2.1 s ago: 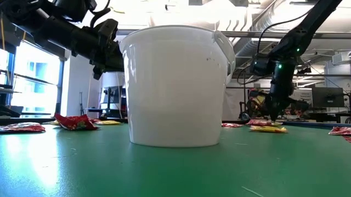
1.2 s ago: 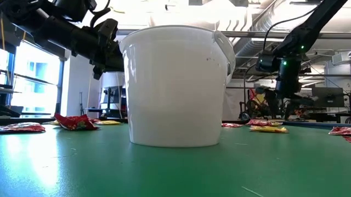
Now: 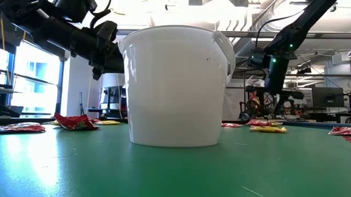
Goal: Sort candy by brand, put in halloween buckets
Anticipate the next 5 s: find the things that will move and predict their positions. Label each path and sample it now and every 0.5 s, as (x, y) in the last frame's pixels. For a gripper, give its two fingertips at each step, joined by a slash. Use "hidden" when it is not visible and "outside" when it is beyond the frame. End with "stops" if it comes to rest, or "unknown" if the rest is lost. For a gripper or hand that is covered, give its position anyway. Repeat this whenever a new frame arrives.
yellow candy packet: (273, 123) (273, 123) (272, 123) (268, 117) (260, 100) (246, 69) (230, 45) (216, 26) hidden hidden hidden
robot's right gripper: (262, 112)/(272, 114) (255, 118)/(266, 117) (258, 127)/(266, 125) (262, 124)/(263, 124) (252, 99)/(252, 99) (240, 64)/(240, 64) (222, 37)/(222, 37) (206, 15)/(206, 15) (175, 14)/(175, 14) (161, 56)/(161, 56) (149, 22)/(153, 37)

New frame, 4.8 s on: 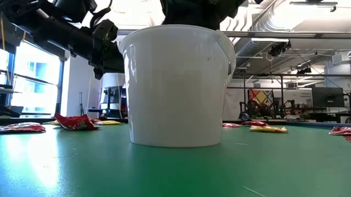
yellow candy packet: (61, 123) (61, 123) (61, 123) (61, 123) (61, 123) (61, 123) (61, 123) (61, 124) (69, 115) (87, 94) (123, 52)
robot's left gripper: (137, 71)/(137, 71) (135, 76)/(135, 76) (130, 84)/(130, 84) (124, 87)/(124, 87) (96, 94)/(96, 94) (64, 107)/(65, 106) (55, 120)/(59, 121) (46, 128)/(48, 131) (50, 124)/(50, 124) (73, 92)/(73, 92) (120, 44)/(120, 44)
robot's right gripper: (151, 52)/(153, 56) (166, 9)/(167, 13) (167, 34)/(167, 34) (191, 28)/(191, 28) (226, 39)/(226, 39) (231, 46)/(231, 46) stops

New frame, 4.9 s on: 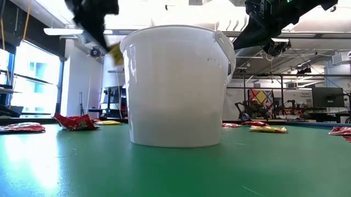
yellow candy packet: (121, 54) (134, 46) (148, 38) (156, 34) hidden hidden hidden hidden hidden hidden hidden
robot's left gripper: (109, 53)/(109, 53) (149, 16)/(149, 16) (146, 35)/(146, 35) (144, 57)/(144, 57) (161, 71)/(161, 71) (158, 67)/(158, 65) (137, 12)/(135, 7) outside outside outside outside
robot's right gripper: (232, 47)/(232, 47) (233, 48)/(233, 48) (234, 51)/(234, 51) (236, 54)/(236, 54) (238, 56)/(238, 56) (239, 57)/(239, 57) (239, 57)/(239, 57) (237, 55)/(237, 55) stops

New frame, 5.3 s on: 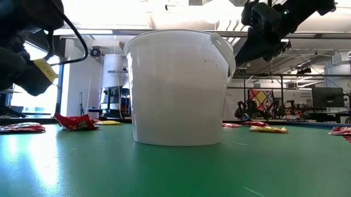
white plastic bucket: (178, 86) (178, 86) (178, 86) (178, 86) (178, 86) (178, 86) (178, 86) (171, 87) stops
yellow candy packet: hidden hidden (10, 92) (56, 37) (129, 11) (188, 10) (185, 44) hidden hidden hidden hidden
robot's left gripper: outside outside (3, 98)/(3, 98) (79, 46)/(79, 46) (141, 11)/(141, 11) (195, 11)/(195, 11) (185, 49)/(185, 49) (164, 60)/(164, 60) (172, 49)/(173, 44) (159, 18)/(160, 6) outside
robot's right gripper: (234, 63)/(234, 63) (232, 58)/(232, 58) (234, 47)/(234, 47) stops

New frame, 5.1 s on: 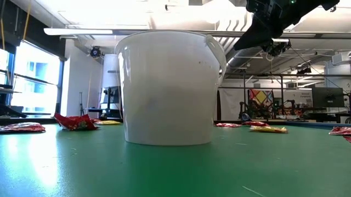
yellow candy packet: (269, 129) (269, 129) (269, 129) (269, 129) (269, 129) (269, 129) (271, 128) (251, 93) (211, 33) (173, 29) hidden
robot's left gripper: outside outside (122, 29)/(122, 27) (122, 58)/(122, 58) (122, 68)/(122, 68) (126, 64)/(126, 64) (128, 65)/(128, 64) (136, 64)/(136, 64) (124, 74)/(124, 74) (120, 78)/(120, 78) (120, 78)/(120, 78)
robot's right gripper: (235, 48)/(235, 48) (237, 44)/(237, 44) (245, 47)/(245, 47) (266, 88)/(269, 90) (268, 113)/(281, 116) (272, 130)/(286, 135) (275, 130)/(276, 130) (255, 93)/(255, 93) (215, 29)/(215, 29) (173, 34)/(173, 34) (176, 72)/(178, 73)

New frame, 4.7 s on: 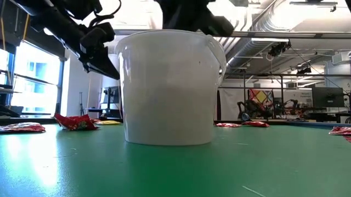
robot's left gripper: (120, 78)/(120, 78) (117, 81)/(117, 81) (114, 87)/(114, 87) (104, 112)/(104, 112) (101, 122)/(105, 124) (104, 121)/(108, 123) (109, 123)/(109, 123) (108, 113)/(109, 113) (106, 121)/(111, 123) (110, 124)/(116, 126) (112, 127)/(113, 128)
robot's right gripper: (168, 52)/(168, 52) (169, 62)/(179, 68) (170, 29)/(171, 30) (191, 32)/(191, 32) (218, 27)/(218, 27) (221, 28)/(221, 28) (219, 26)/(219, 26) (221, 21)/(221, 21) stops

